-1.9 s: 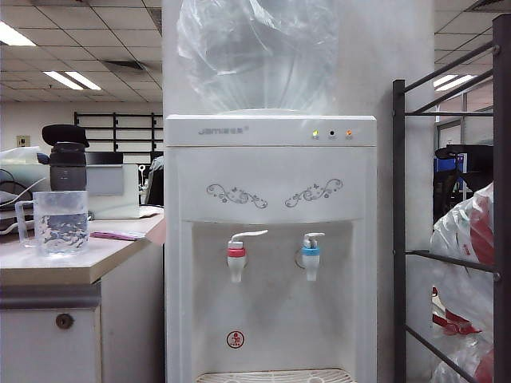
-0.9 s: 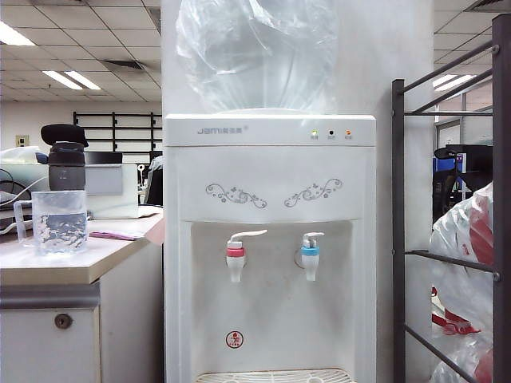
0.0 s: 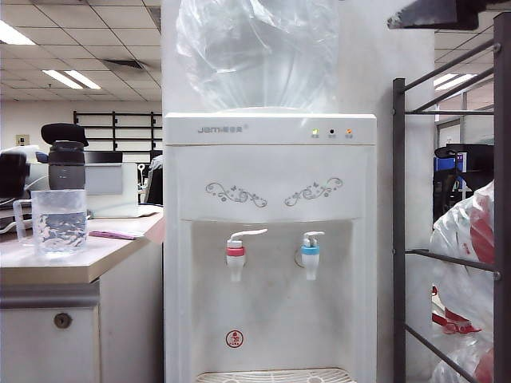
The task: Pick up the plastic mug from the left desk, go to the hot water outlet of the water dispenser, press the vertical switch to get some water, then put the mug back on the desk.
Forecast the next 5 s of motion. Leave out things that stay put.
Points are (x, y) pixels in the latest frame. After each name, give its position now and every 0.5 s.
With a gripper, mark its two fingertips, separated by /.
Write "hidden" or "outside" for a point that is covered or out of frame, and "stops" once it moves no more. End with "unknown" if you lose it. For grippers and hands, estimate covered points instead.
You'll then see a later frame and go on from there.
clear plastic mug: (57, 223) (57, 223) (55, 223) (52, 223) (50, 222) (46, 222) (93, 232) (140, 247) (181, 266) (212, 298) (233, 331)
robot's left gripper: outside/(18, 187) outside/(31, 214) (2, 216)/(29, 216) (23, 215)/(24, 215) (23, 215)/(24, 215) (17, 210)/(18, 210) (61, 207)/(62, 207) (141, 243)/(142, 244) (175, 252)/(176, 252) (179, 252)/(180, 252) (208, 310)/(209, 311)
robot's right gripper: outside/(386, 25) outside/(388, 20) (338, 2)/(385, 33) (338, 1)/(385, 31) (338, 9)/(385, 40) (338, 11)/(385, 43) (339, 24)/(387, 55) stops

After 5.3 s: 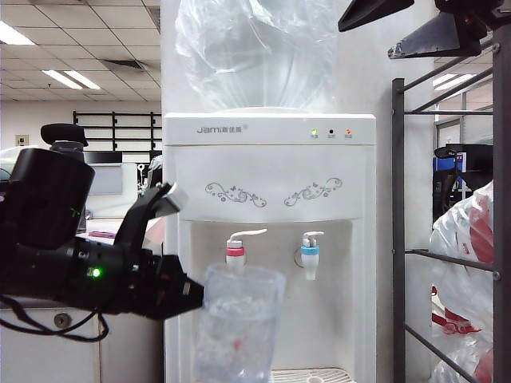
clear plastic mug: (239, 326) (232, 298) (221, 313) (220, 329) (224, 335) (229, 332) (228, 333) (224, 335) (220, 337) (228, 329) (228, 329)
robot's left gripper: (214, 298)/(215, 298) (195, 270)/(197, 270) (177, 297)/(178, 297) (176, 307)/(178, 307) (179, 317)/(181, 317) (183, 315)/(184, 315) (183, 316)/(184, 315) (182, 315)/(184, 315) (176, 320)/(177, 320) (187, 309)/(189, 309) (187, 309)/(189, 309)

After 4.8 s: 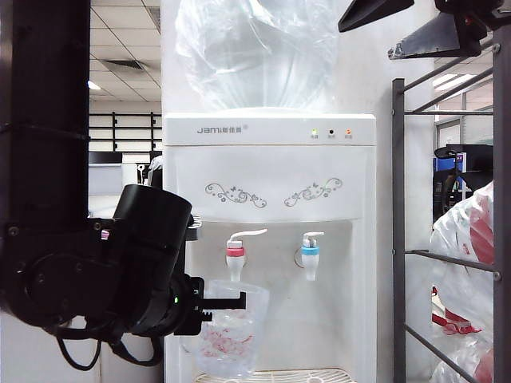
clear plastic mug: (228, 329) (228, 329) (231, 329) (245, 329) (255, 331) (235, 348) (235, 342) (229, 341) (237, 320) (234, 310) (231, 300)
robot's left gripper: (187, 309)/(189, 309) (187, 309)/(189, 309) (188, 309)/(189, 309) (201, 307)/(203, 307) (214, 312)/(215, 312) (191, 331)/(193, 331) (193, 322)/(194, 322) (189, 319)/(190, 319) (192, 301)/(194, 301) (190, 278)/(192, 278) (187, 279)/(189, 279)

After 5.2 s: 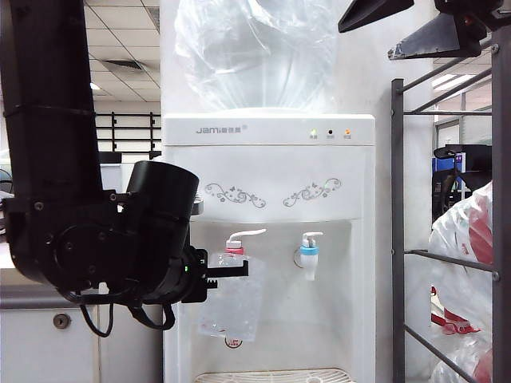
robot's right gripper: (339, 26)/(386, 57) (339, 26)/(386, 57) (339, 26)/(386, 57) (339, 25)/(388, 62) (344, 76)/(368, 88) (307, 127)/(336, 138) (311, 140)/(313, 141) (281, 156)/(282, 157) (264, 187)/(264, 187) (260, 210)/(261, 210) (252, 213)/(253, 214)

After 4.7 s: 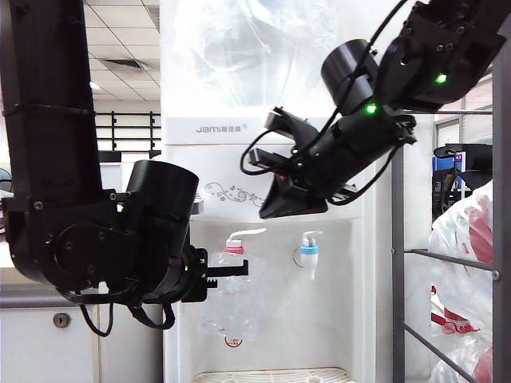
robot's right gripper: (256, 213)/(257, 214) (253, 213)/(254, 213) (253, 223)/(253, 223) (252, 211)/(253, 211) (250, 219)/(251, 219) (253, 226)/(254, 226) (255, 229)/(256, 229) (257, 234)/(258, 234) (256, 235)/(257, 235) stops

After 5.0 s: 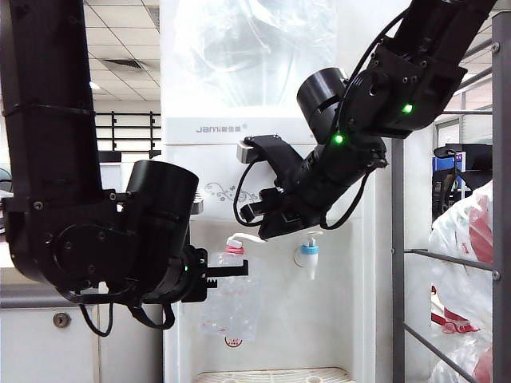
robot's right gripper: (256, 239)/(257, 239) (257, 242)/(257, 242) (257, 243)/(258, 242) (257, 243)/(258, 243) (257, 243)/(258, 243) (257, 242)/(258, 241) (257, 148)/(258, 148) (301, 23)/(302, 23) outside (366, 4)/(367, 4) outside

